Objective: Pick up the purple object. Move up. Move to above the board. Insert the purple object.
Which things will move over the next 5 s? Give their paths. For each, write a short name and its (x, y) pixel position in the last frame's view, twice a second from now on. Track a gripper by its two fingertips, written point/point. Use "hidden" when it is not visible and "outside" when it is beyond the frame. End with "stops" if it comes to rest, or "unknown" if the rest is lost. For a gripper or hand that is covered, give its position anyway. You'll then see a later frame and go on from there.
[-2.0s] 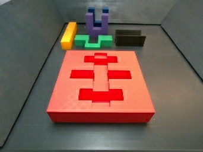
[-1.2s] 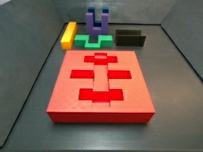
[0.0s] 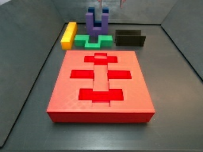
purple U-shaped block: (97, 25) (97, 25) (97, 25) (97, 25) (98, 25) (98, 25) (98, 23) (99, 15) hidden hidden hidden
gripper: (120, 7)/(101, 7) (117, 11)/(98, 10) (116, 16)/(98, 15) (116, 20)/(98, 19) (111, 20)/(103, 20) (110, 20)/(102, 19) (110, 19)/(102, 19) (111, 12)/(103, 11) outside outside outside

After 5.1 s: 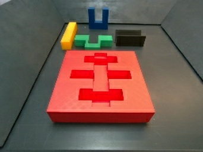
purple U-shaped block: hidden (86, 0) (83, 0) (91, 2) (103, 15) (113, 36) (117, 57) (107, 72) (101, 79) (102, 81) (104, 83)
gripper: outside outside outside outside outside (148, 25)/(124, 26) (149, 44)/(127, 45) (132, 65)/(113, 65) (129, 71)/(110, 71) (131, 73)/(113, 72) (130, 77)/(113, 76)

